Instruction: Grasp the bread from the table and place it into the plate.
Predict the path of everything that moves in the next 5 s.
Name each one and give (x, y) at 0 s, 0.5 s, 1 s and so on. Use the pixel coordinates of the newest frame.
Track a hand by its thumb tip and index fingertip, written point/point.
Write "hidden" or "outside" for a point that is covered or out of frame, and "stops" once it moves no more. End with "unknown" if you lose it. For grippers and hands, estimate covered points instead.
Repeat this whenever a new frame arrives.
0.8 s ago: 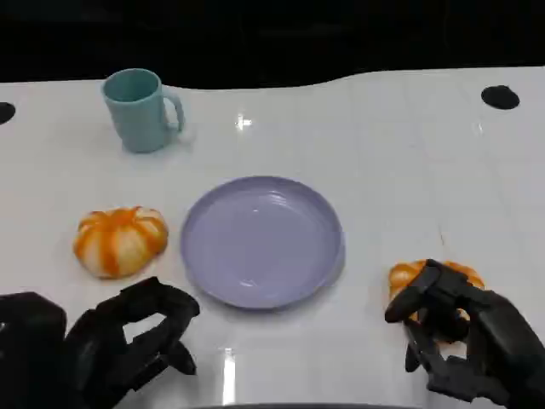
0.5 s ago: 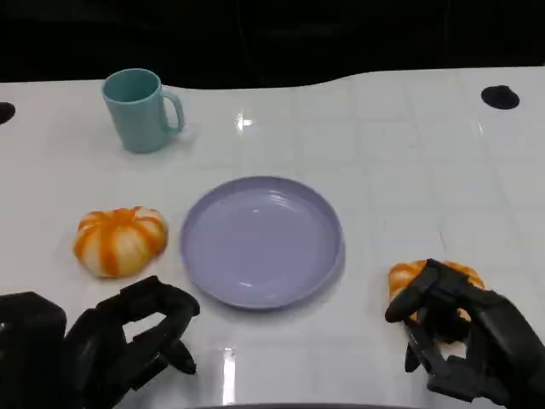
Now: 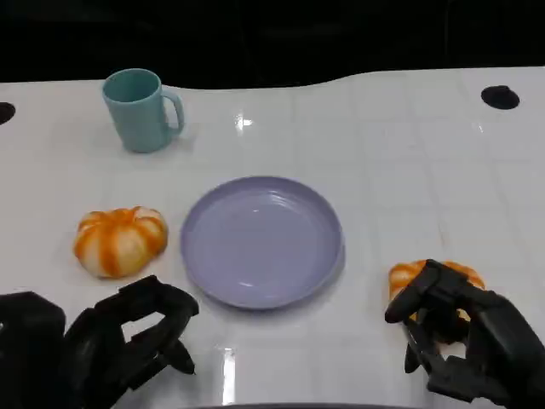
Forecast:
orange-striped bread roll: (435, 301) (435, 301) (435, 301) (435, 301) (435, 301) (422, 291) (418, 280) (384, 251) (349, 221) (312, 217) (275, 225)
left robot hand: (182, 318)/(195, 310) (183, 318)/(196, 310) (186, 317)/(199, 310) (190, 317)/(202, 310) (192, 316)/(204, 310) (193, 318)/(205, 312) (193, 318)/(206, 312) (195, 318)/(207, 312) (196, 319)/(209, 313) stops
right robot hand: (406, 321)/(388, 319) (404, 331)/(381, 302) (416, 338)/(384, 289) (429, 345)/(388, 275) (439, 349)/(391, 266) (419, 331)/(389, 257) (416, 318)/(393, 262) (387, 289)/(361, 234) (358, 260)/(329, 205) (322, 254)/(291, 203) (289, 259)/(253, 200)

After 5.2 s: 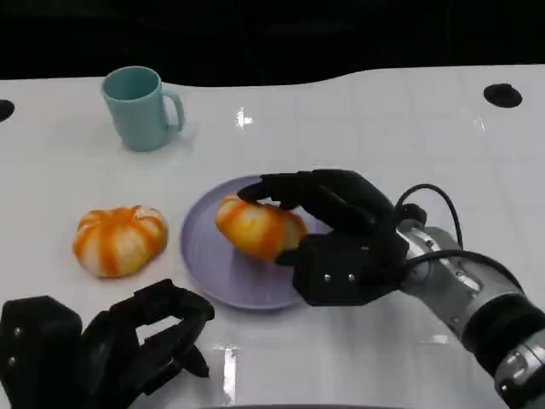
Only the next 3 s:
orange-striped bread roll: (261, 227) (250, 264) stops
right robot hand: (278, 260)/(239, 194) (290, 271)/(255, 202) (329, 288)/(301, 214) (370, 285)/(346, 273) (399, 292)/(380, 290) (410, 306)/(391, 304) (409, 321)/(390, 320)

